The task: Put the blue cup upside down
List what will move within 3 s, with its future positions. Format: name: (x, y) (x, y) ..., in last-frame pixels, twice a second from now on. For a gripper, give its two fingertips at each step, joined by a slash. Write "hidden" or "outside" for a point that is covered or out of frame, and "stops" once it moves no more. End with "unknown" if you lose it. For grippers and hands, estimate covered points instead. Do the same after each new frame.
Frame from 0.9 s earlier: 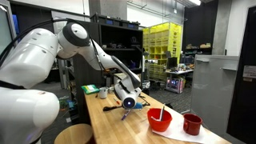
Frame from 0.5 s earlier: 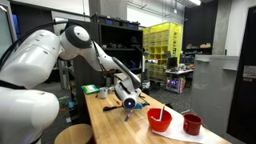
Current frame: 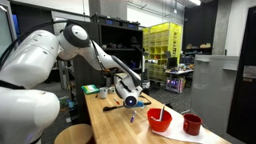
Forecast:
purple-capped marker: (133, 116) (140, 118) hidden hidden hidden hidden hidden
gripper: (137, 90)/(128, 91) (137, 86)/(128, 87) (135, 83)/(125, 86) (135, 83)/(125, 86) (134, 83)/(125, 85) (134, 78)/(125, 81) (137, 71)/(127, 75)

